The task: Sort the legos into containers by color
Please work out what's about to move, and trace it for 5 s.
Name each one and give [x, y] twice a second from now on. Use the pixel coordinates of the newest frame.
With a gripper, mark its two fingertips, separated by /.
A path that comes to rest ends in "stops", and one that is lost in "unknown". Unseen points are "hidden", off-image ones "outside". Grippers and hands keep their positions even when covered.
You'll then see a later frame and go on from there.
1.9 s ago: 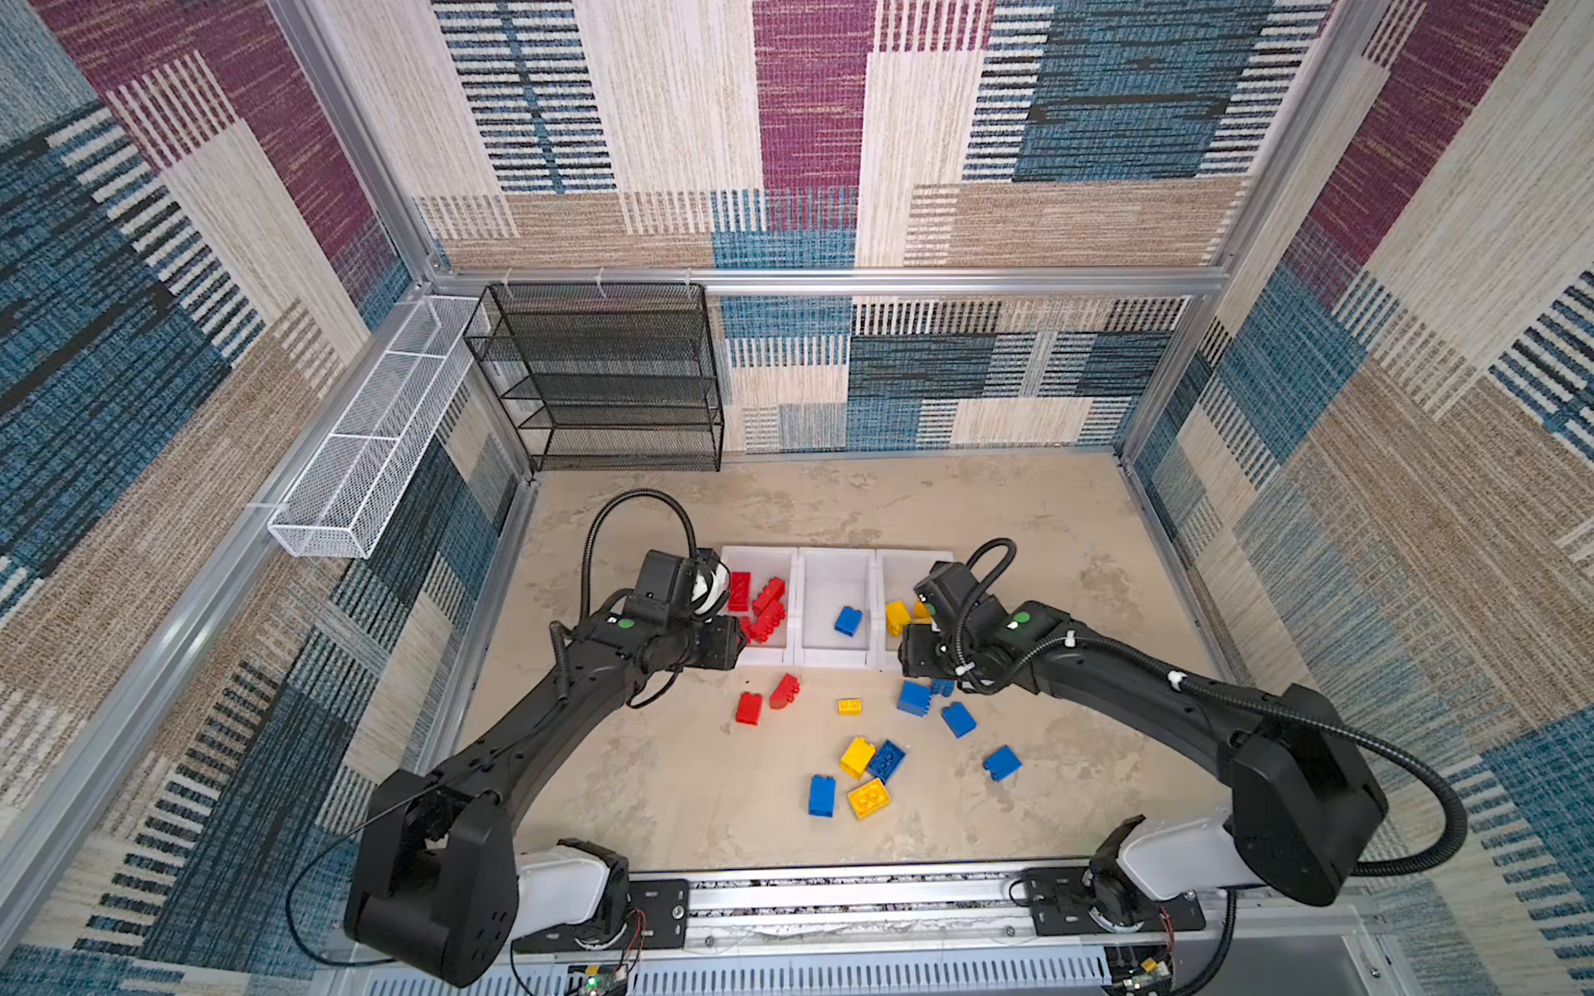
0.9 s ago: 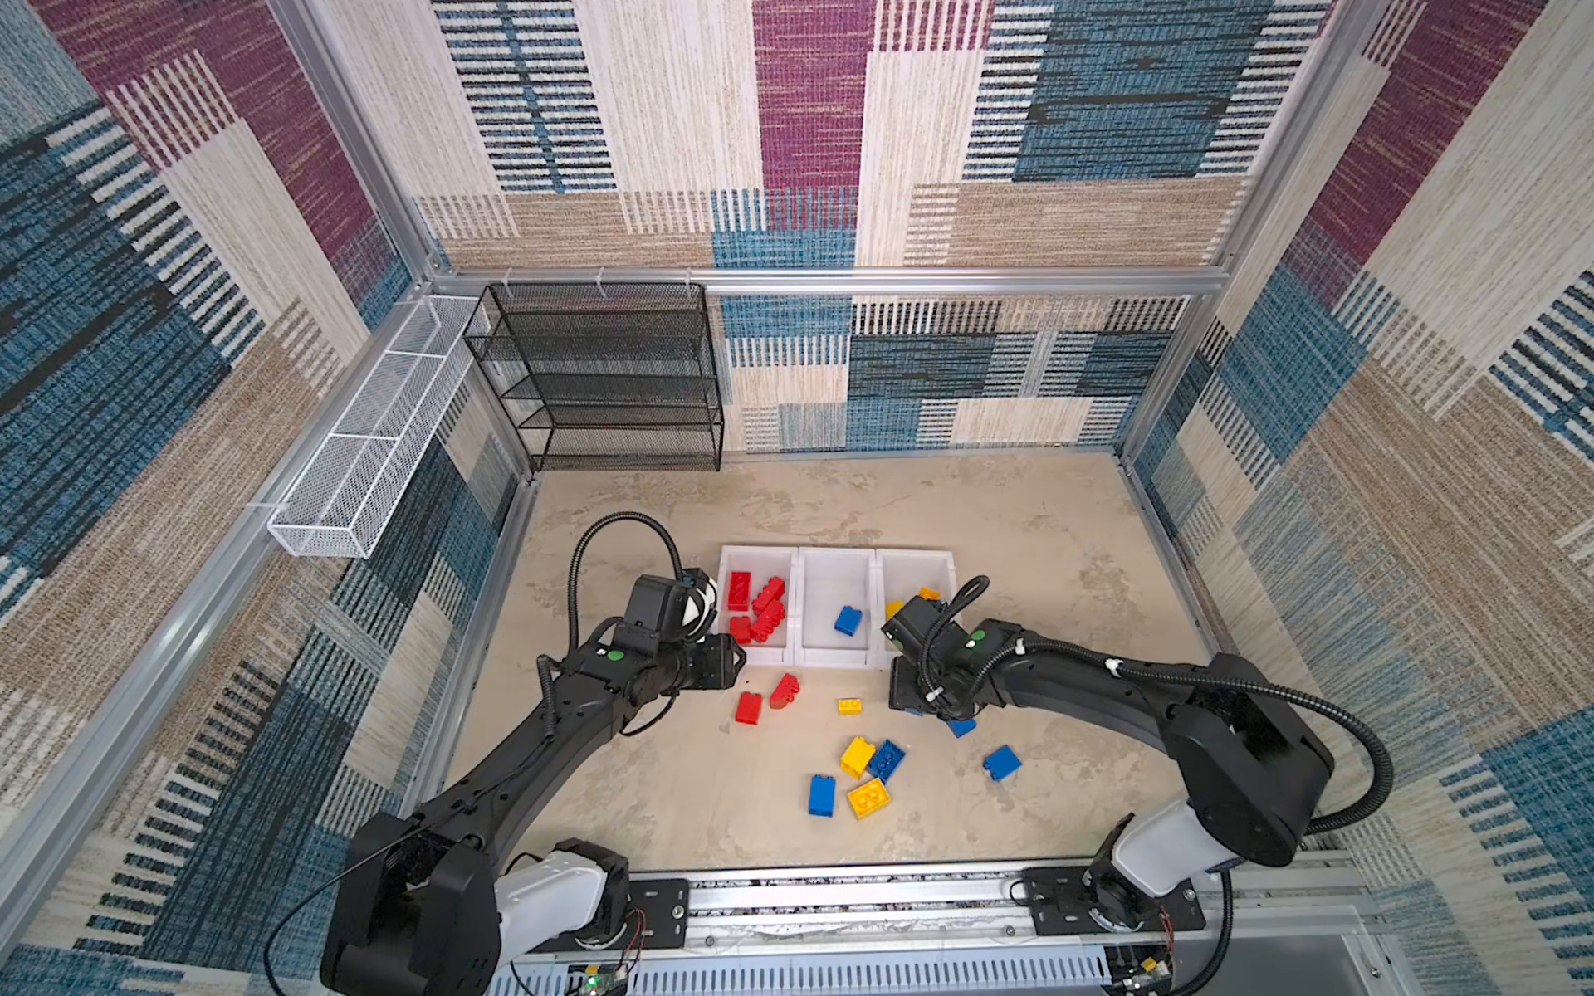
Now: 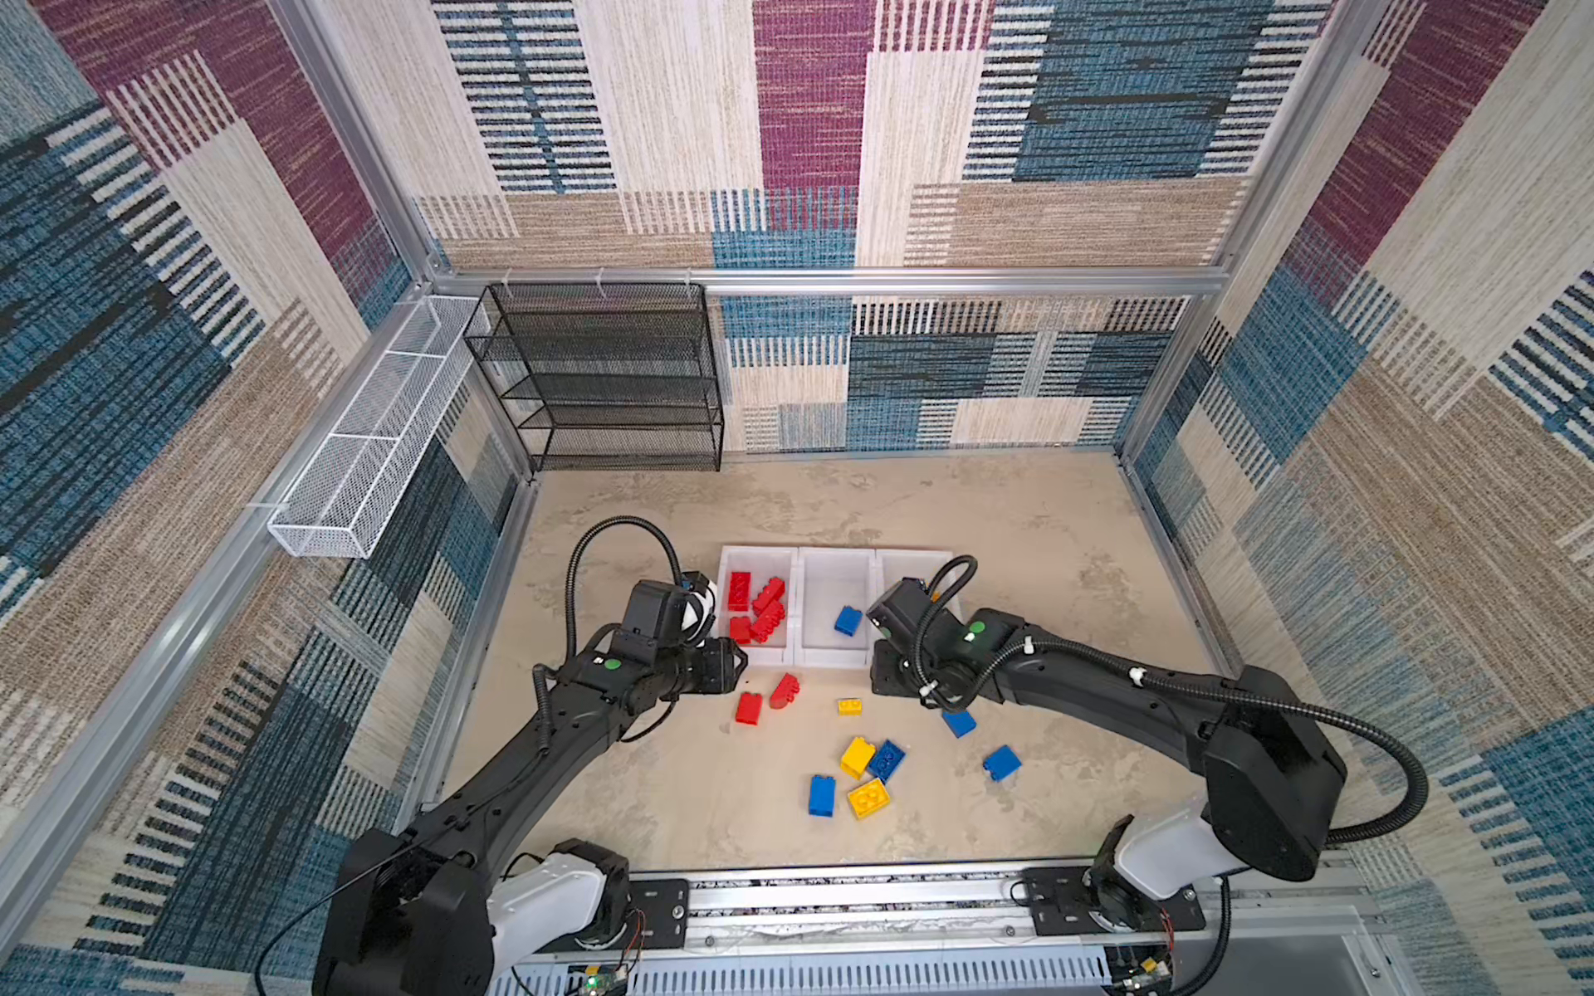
blue lego brick: [822, 794] [822, 794] [822, 794] [822, 794] [822, 794] hidden hidden hidden hidden [824, 632] [824, 632]
robot's left gripper: [718, 662]/[747, 661] [716, 671]/[745, 670] [726, 691]/[755, 690] [747, 716]/[777, 720] [783, 769]/[819, 782] [813, 790]/[848, 806] [818, 791]/[837, 800] [830, 661]/[848, 667] [827, 611]/[845, 618] [807, 611]/[839, 624] [792, 611]/[826, 622]
robot's right gripper: [873, 672]/[901, 675] [815, 587]/[841, 585] [807, 592]/[845, 588] [821, 595]/[861, 591] [867, 616]/[908, 615] [889, 617]/[931, 619] [899, 619]/[940, 622] [912, 618]/[952, 622] [915, 620]/[956, 625] [928, 636]/[970, 643] [939, 670]/[980, 677]

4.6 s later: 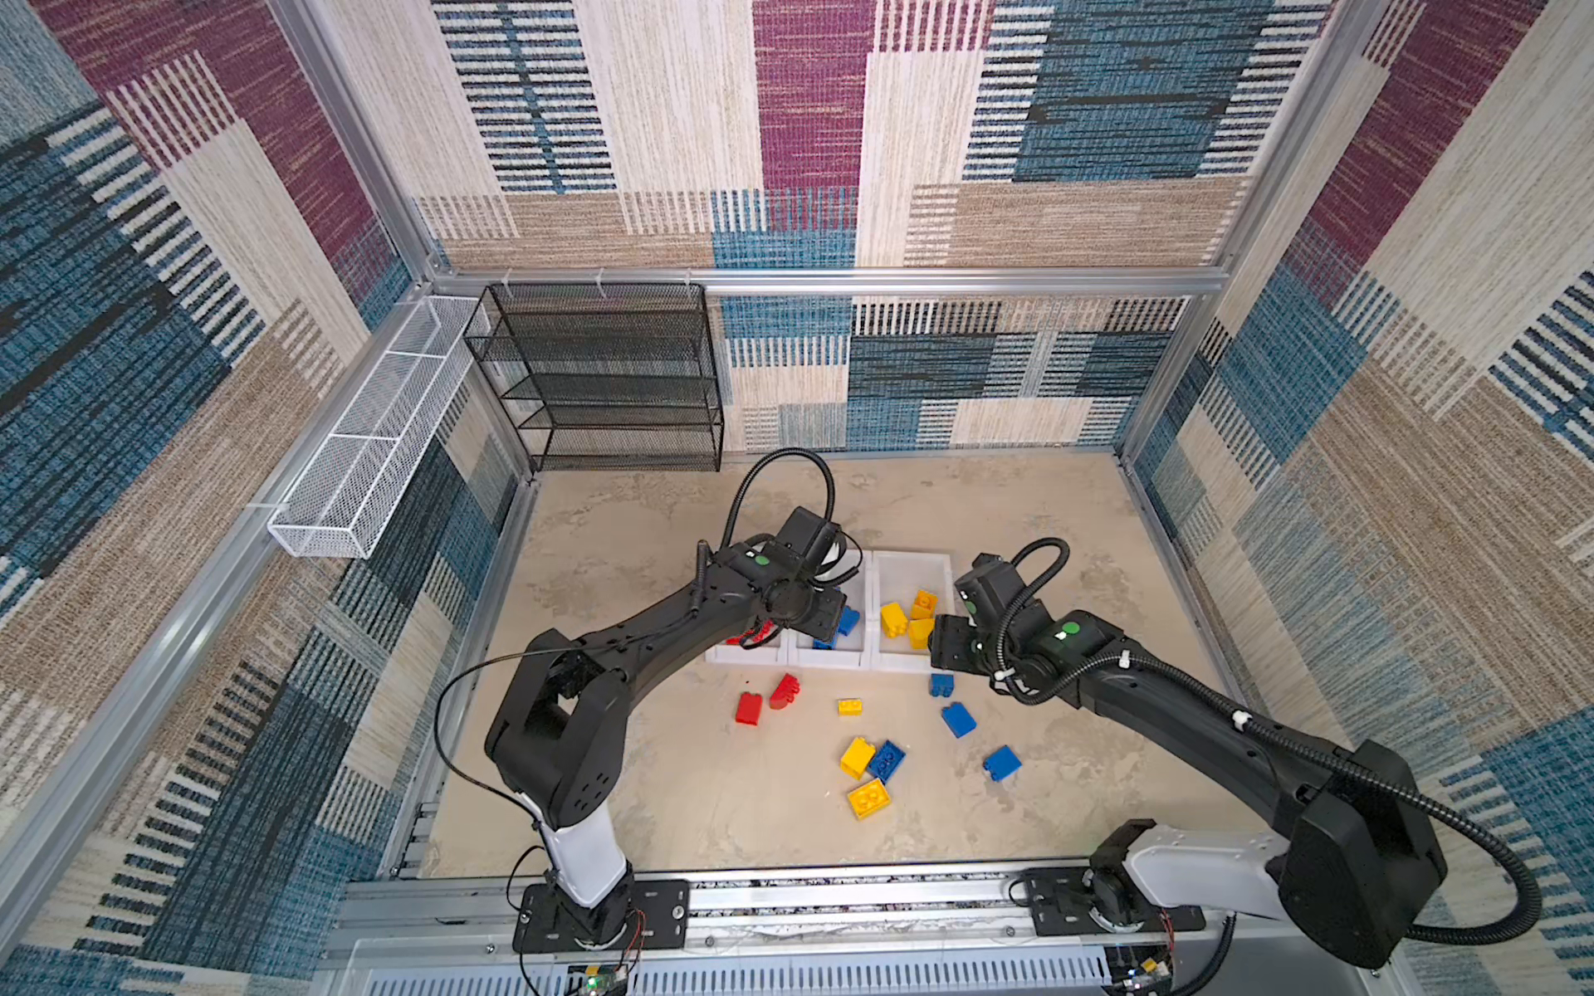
small blue lego brick: [941, 682] [941, 682] hidden hidden hidden hidden hidden hidden [822, 608] stops
robot's left gripper: [805, 608]/[838, 621] [783, 621]/[819, 630] [746, 660]/[784, 666] [745, 662]/[782, 666] [745, 663]/[782, 667] [738, 662]/[775, 665] [728, 673]/[766, 676] [726, 680]/[764, 682] [734, 687]/[771, 690] [771, 676]/[803, 685] [783, 679]/[809, 690]
robot's right gripper: [930, 641]/[973, 648] [937, 675]/[977, 681] [930, 680]/[963, 685] [930, 680]/[950, 682] [934, 675]/[954, 678] [911, 605]/[931, 608] [823, 580]/[841, 578] [811, 585]/[846, 581] [829, 586]/[867, 582] [872, 602]/[912, 602] [896, 603]/[936, 607]

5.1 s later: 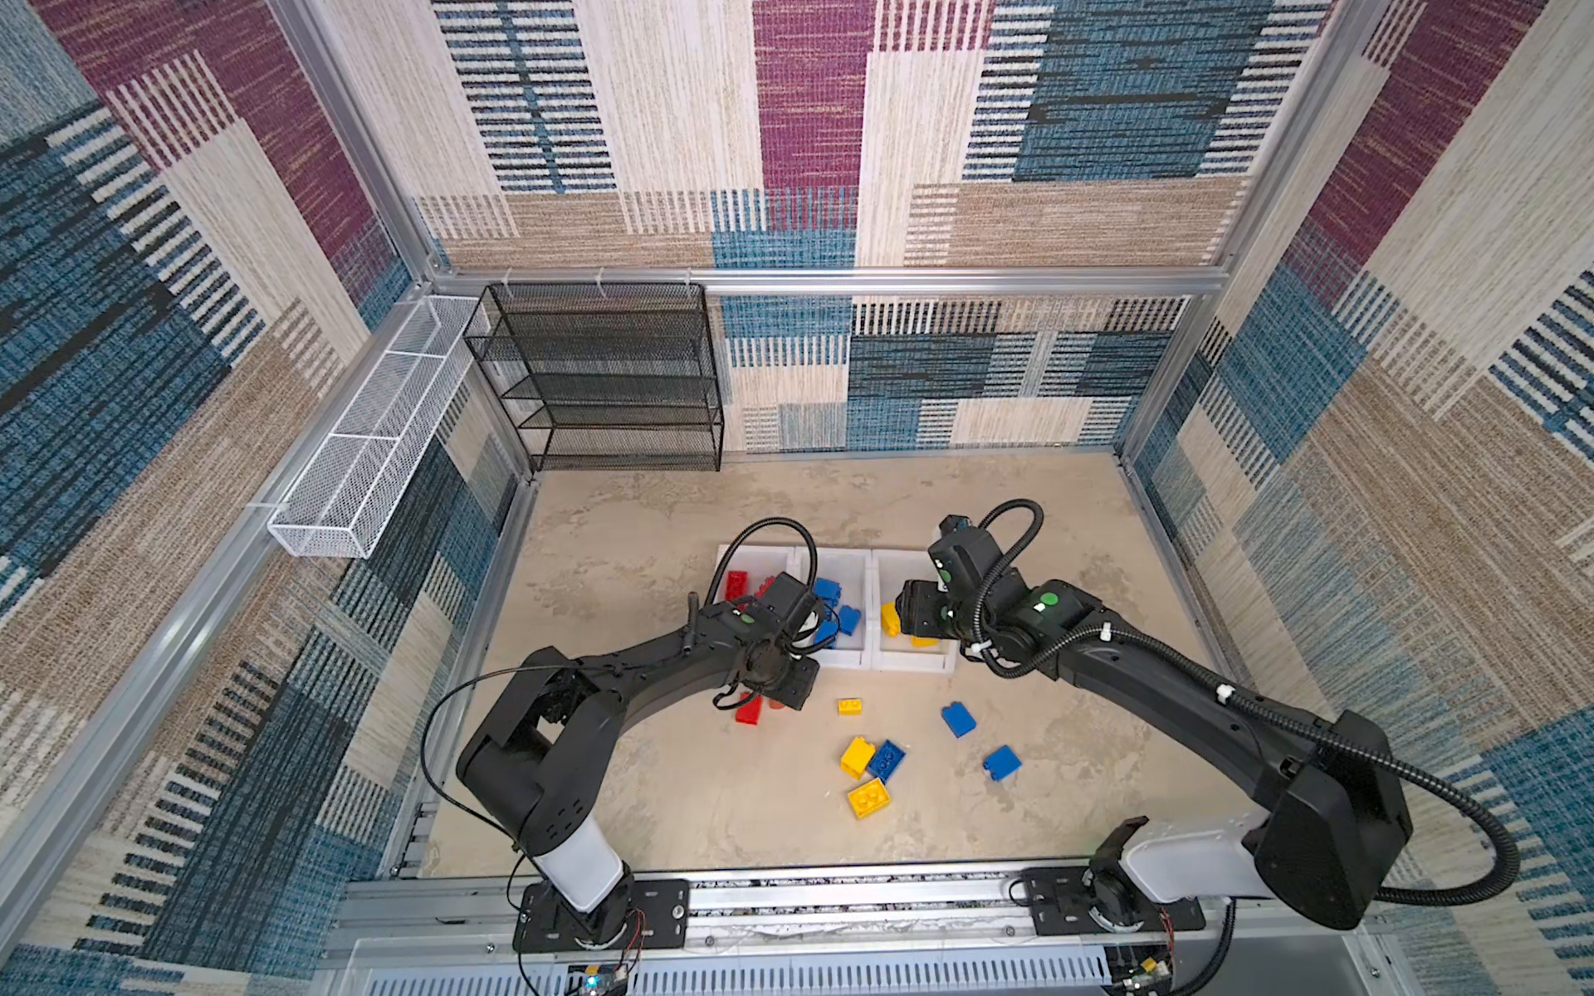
narrow red lego brick: [785, 690] hidden hidden hidden hidden hidden [757, 608] stops
robot's left gripper: [783, 682]/[809, 693] [791, 695]/[804, 701] [793, 689]/[805, 695] [774, 621]/[788, 625] [749, 596]/[769, 600] [736, 606]/[762, 611] [720, 629]/[748, 632] [722, 649]/[751, 650] [723, 654]/[752, 655] stops
robot's right gripper: [897, 603]/[937, 607] [903, 611]/[943, 615] [906, 612]/[945, 617] [907, 608]/[946, 613] [913, 617]/[952, 623] [914, 629]/[954, 635] [938, 689]/[979, 694] [944, 710]/[979, 713] [948, 713]/[970, 715] [932, 665]/[952, 667] [850, 578]/[870, 577]

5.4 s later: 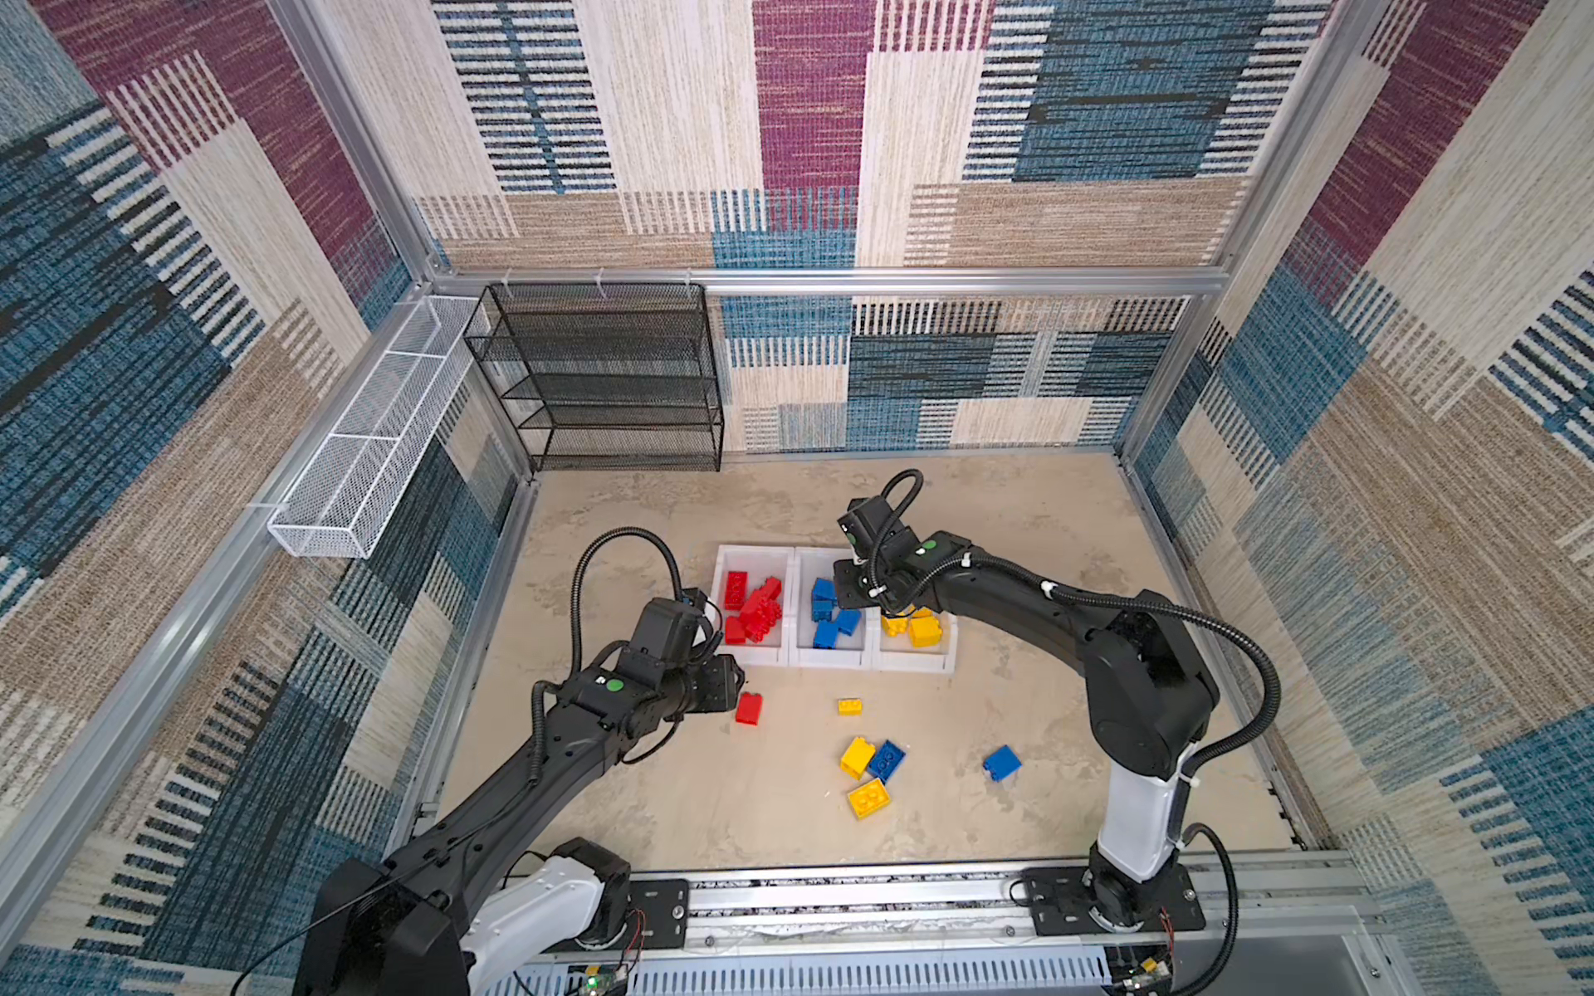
robot's left gripper: [715, 679]/[743, 678] [715, 686]/[744, 684] [726, 707]/[755, 707] [746, 701]/[775, 705] [755, 701]/[774, 707] [759, 699]/[777, 705] [756, 719]/[789, 732] [758, 725]/[781, 735] [770, 677]/[793, 686] [743, 587]/[766, 593] [734, 575]/[767, 583]
robot's right gripper: [836, 587]/[859, 585] [833, 582]/[863, 580] [847, 583]/[880, 582] [877, 602]/[912, 603] [882, 606]/[916, 609] [886, 609]/[920, 612] [888, 613]/[923, 615] [891, 621]/[926, 624] stops

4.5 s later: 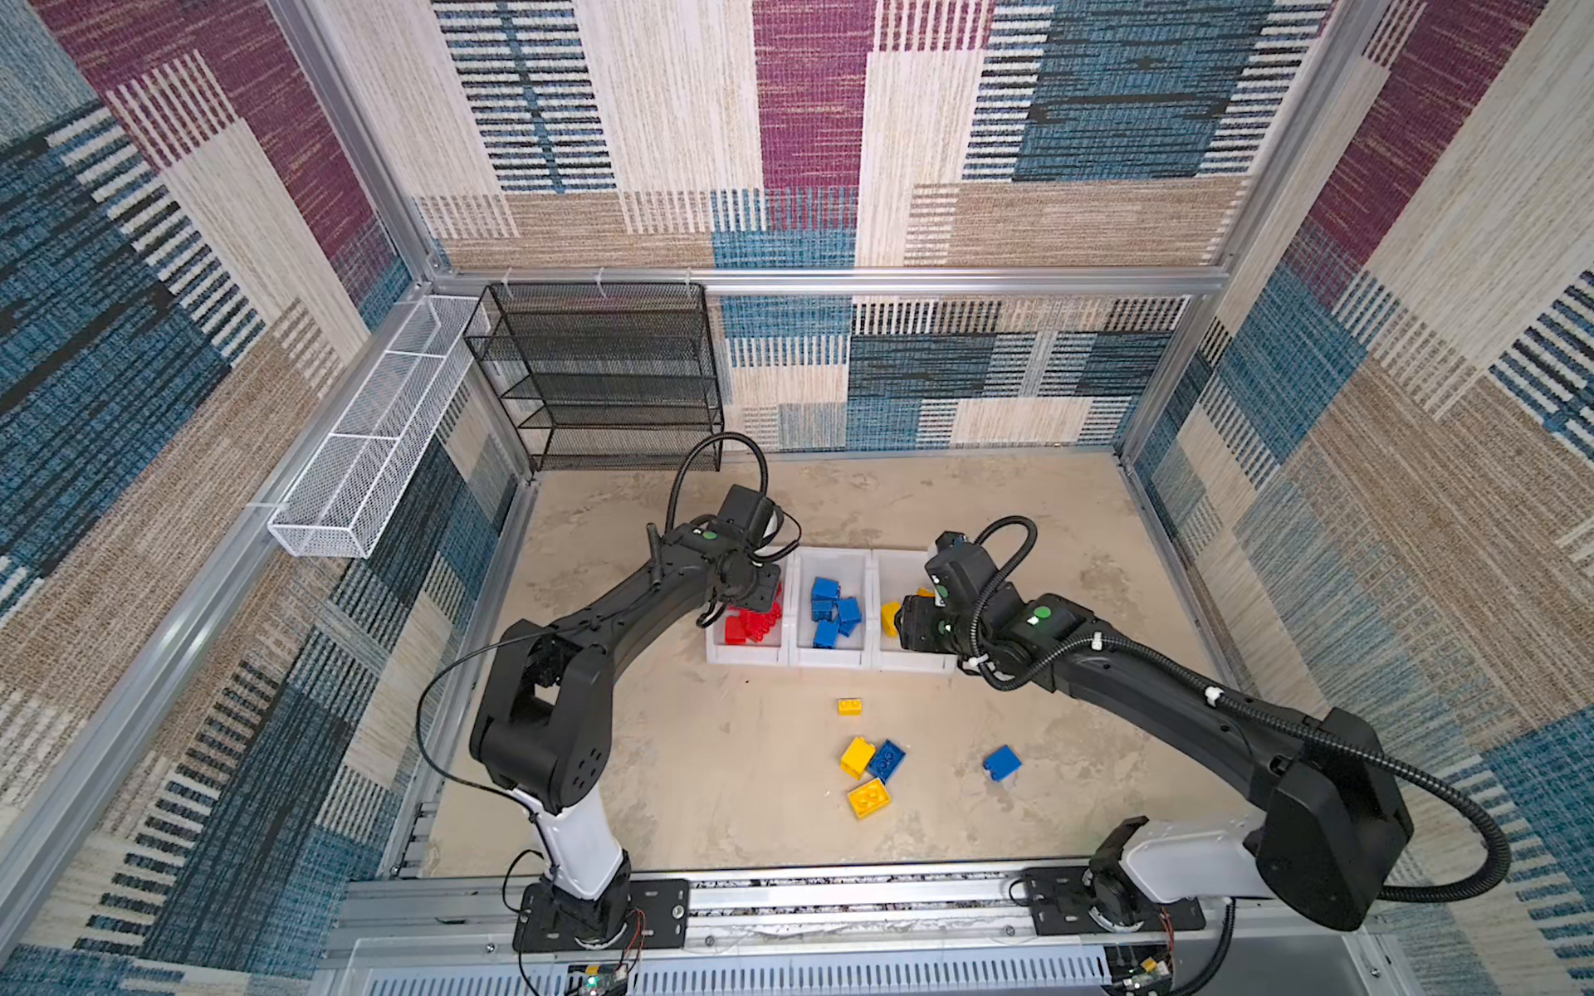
yellow lego brick: [857, 754] [857, 754] [857, 754] hidden hidden hidden hidden hidden hidden hidden [909, 588]
robot's left gripper: [743, 587]/[766, 593] [734, 575]/[767, 583] [718, 600]/[753, 607] [702, 644]/[738, 645] [698, 658]/[734, 657] [698, 659]/[734, 658] [697, 659]/[734, 657] [699, 662]/[736, 659] [708, 684]/[743, 681] [721, 693]/[756, 693] [789, 708]/[823, 719]
robot's right gripper: [896, 620]/[930, 623] [898, 622]/[935, 626] [900, 671]/[936, 672] [850, 742]/[885, 729] [833, 762]/[867, 742] [835, 765]/[866, 745] [839, 757]/[864, 741] [872, 639]/[900, 631] [888, 586]/[922, 582] [887, 575]/[927, 572] [931, 595]/[973, 599]

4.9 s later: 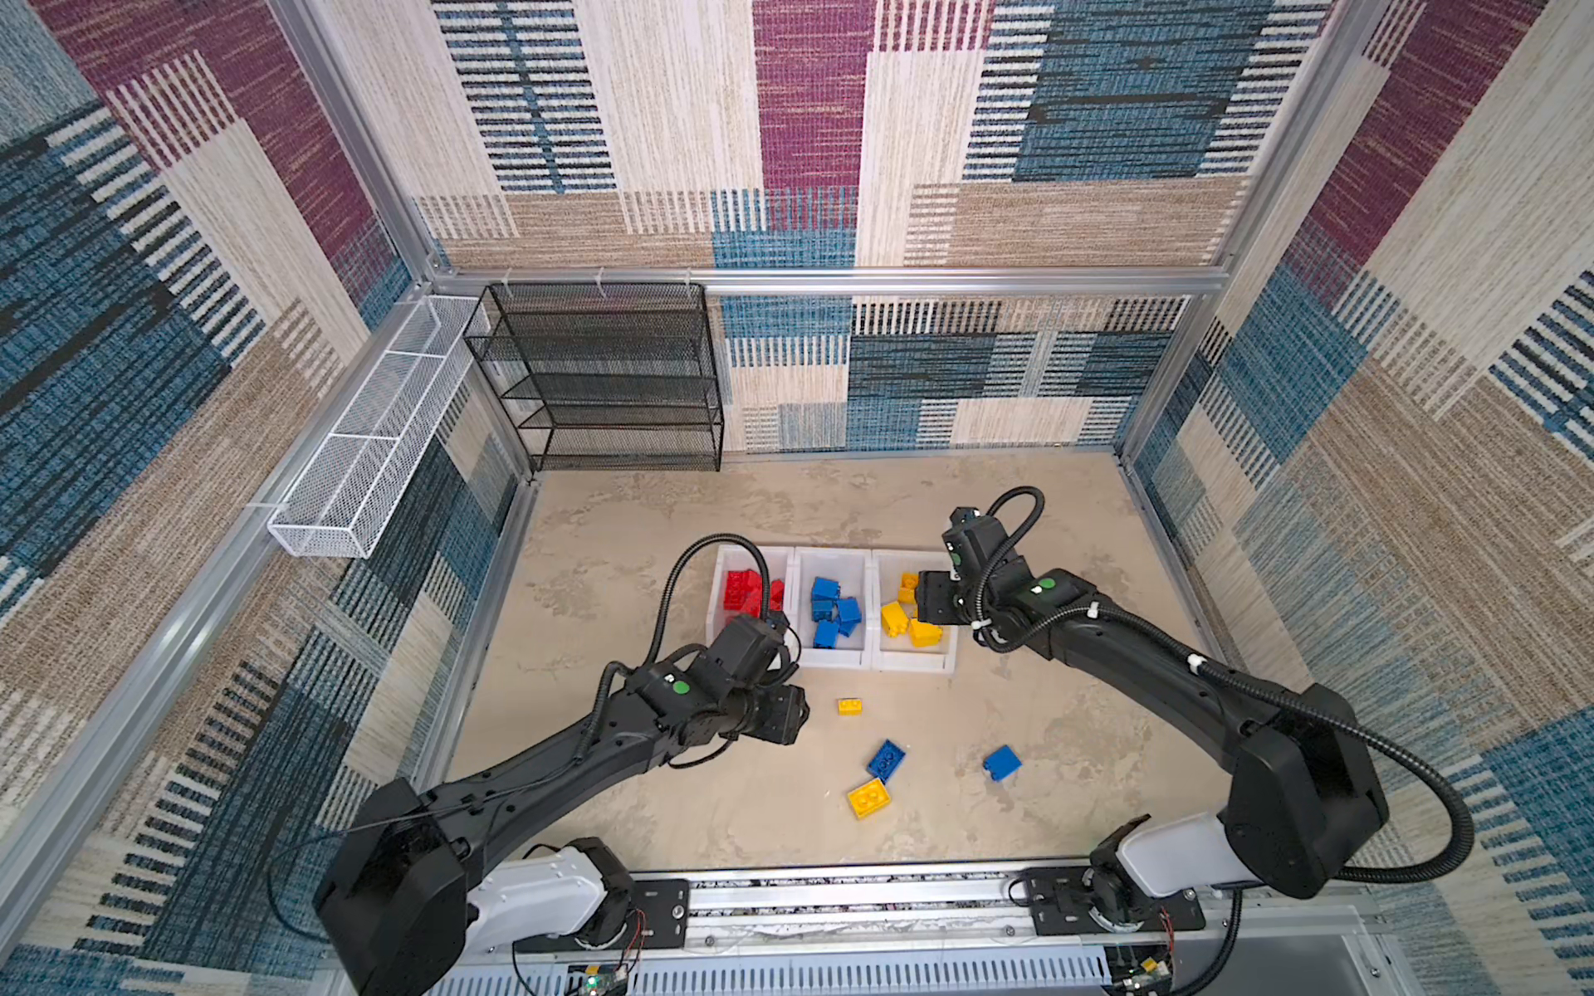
blue lego brick: [887, 759] [887, 762] hidden hidden hidden hidden [834, 605] stops
robot's left gripper: [773, 706]/[807, 714] [851, 732]/[882, 753] [883, 754]/[904, 774] [880, 732]/[894, 744] [823, 604]/[839, 610] [810, 591]/[841, 604] [745, 616]/[780, 624] [696, 654]/[734, 657] [692, 668]/[730, 670] [695, 668]/[733, 669] [721, 677]/[756, 681]
robot's right gripper: [917, 592]/[959, 594] [969, 609]/[1012, 618] [976, 615]/[1020, 626] [979, 615]/[1023, 626] [979, 620]/[1022, 631] [974, 660]/[1016, 671] [882, 691]/[920, 684] [829, 699]/[868, 693] [840, 708]/[864, 705] [853, 679]/[874, 677] [891, 618]/[920, 617]

